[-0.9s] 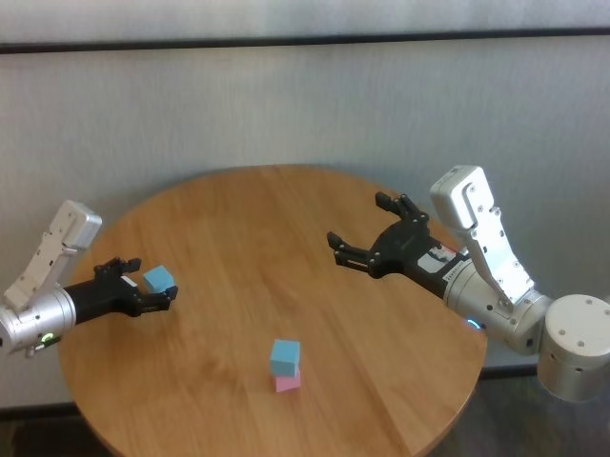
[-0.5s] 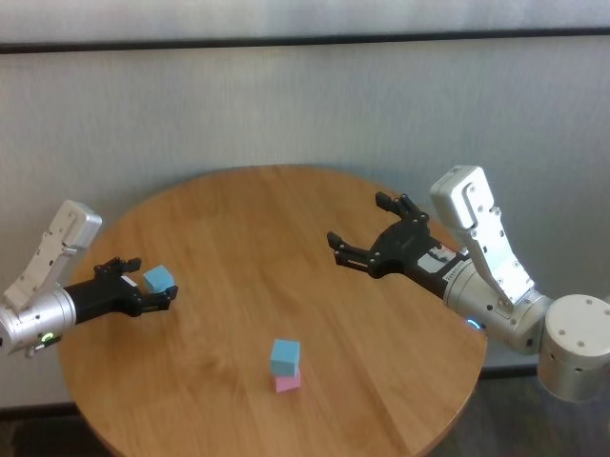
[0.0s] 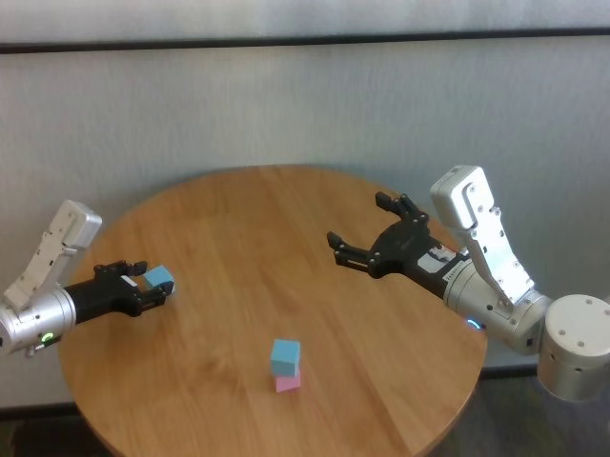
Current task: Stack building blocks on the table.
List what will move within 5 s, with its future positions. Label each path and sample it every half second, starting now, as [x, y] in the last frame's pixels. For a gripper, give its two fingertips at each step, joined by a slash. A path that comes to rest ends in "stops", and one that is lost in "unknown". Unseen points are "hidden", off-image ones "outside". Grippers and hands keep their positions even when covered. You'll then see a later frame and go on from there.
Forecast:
light blue cube: [159, 281] [158, 281] [160, 277] [167, 269] [190, 269] [224, 292] [257, 315] [279, 323] [287, 333] [286, 336] [284, 338]
robot's left gripper: [148, 260]/[171, 279] [151, 264]/[166, 276] [153, 261]/[167, 272] [159, 246]/[173, 260] [188, 243]/[200, 260] [228, 266]/[237, 286] [260, 290]/[267, 312] [283, 301]/[289, 323] [294, 308]/[300, 330] [291, 316]/[296, 338] [290, 316]/[296, 338]

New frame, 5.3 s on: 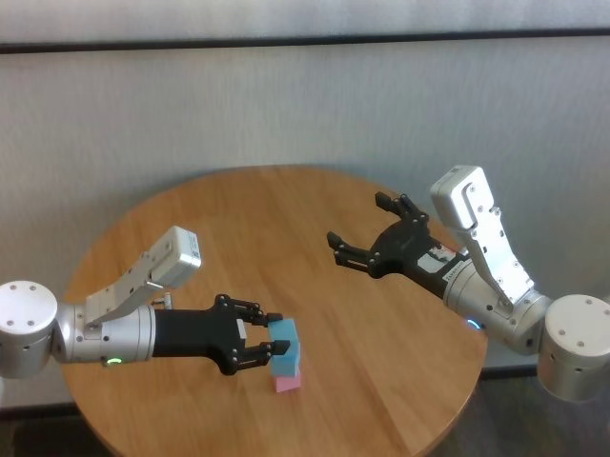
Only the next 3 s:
robot's left gripper: [290, 315]/[296, 337] [289, 315]/[295, 337] [290, 317]/[296, 339] [291, 319]/[297, 341] [289, 313]/[298, 346] [275, 287]/[291, 336] [228, 220]/[260, 263]

